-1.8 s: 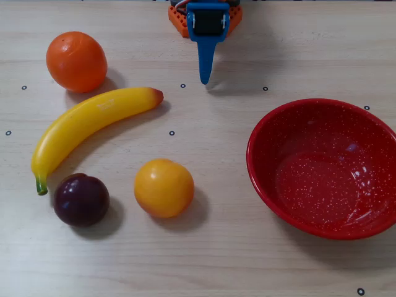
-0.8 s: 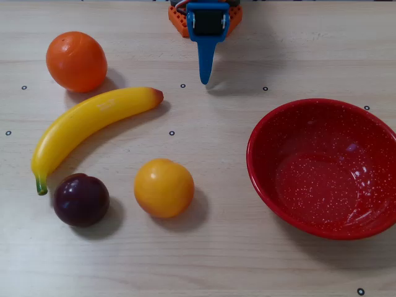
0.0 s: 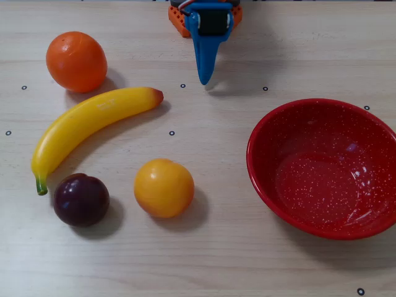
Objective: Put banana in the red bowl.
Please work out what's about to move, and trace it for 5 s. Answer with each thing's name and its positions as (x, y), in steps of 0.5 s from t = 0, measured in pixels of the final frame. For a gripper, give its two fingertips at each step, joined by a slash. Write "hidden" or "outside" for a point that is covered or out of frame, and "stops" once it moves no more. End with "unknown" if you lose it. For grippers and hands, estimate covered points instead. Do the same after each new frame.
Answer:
blue gripper: (203, 82)/(204, 84) (201, 68)/(204, 69) (180, 63)/(183, 65) (137, 74)/(148, 89) (102, 83)/(121, 109) (83, 87)/(110, 114) (65, 90)/(99, 119) (62, 90)/(101, 117) (66, 90)/(107, 114) (70, 94)/(110, 117) (75, 101)/(112, 125)

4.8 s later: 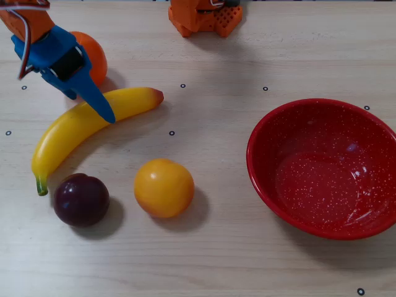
yellow banana: (88, 125) (88, 125) (88, 125) (88, 125) (88, 123) (86, 123) (84, 124) (88, 120) (73, 103) (87, 82) (107, 55)
dark purple plum: (81, 200) (81, 200) (81, 200) (81, 200) (89, 203) (100, 206) stops
blue gripper: (74, 98)/(113, 122) (75, 105)/(111, 129) (76, 110)/(110, 134) (77, 114)/(108, 138) (79, 116)/(103, 138) (78, 117)/(100, 139) (77, 117)/(98, 140) (79, 114)/(101, 136) (67, 99)/(88, 121) (82, 84)/(100, 102) (100, 64)/(116, 80)

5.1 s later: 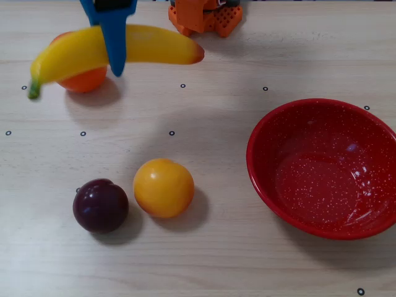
yellow banana: (111, 50) (127, 41) (190, 61) (262, 57) (309, 74) (333, 102) (343, 136) (335, 145) (342, 154) (340, 153) (337, 150)
blue gripper: (103, 60)/(118, 75) (119, 51)/(135, 67) (174, 65)/(199, 88) (243, 61)/(264, 83) (287, 76)/(313, 101) (308, 101)/(339, 128) (313, 133)/(351, 161) (305, 138)/(348, 166) (305, 153)/(364, 178) (295, 155)/(301, 158) (257, 118)/(261, 119)

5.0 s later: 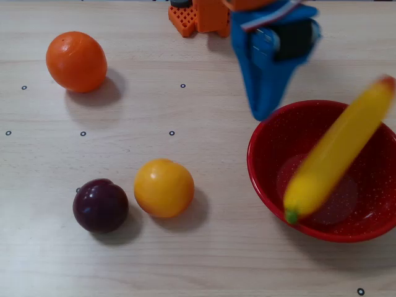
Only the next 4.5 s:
blue gripper: (257, 118)/(261, 119) (230, 78)/(233, 80) (213, 61)/(215, 62) (211, 73)/(214, 75) (211, 83)/(213, 85) stops

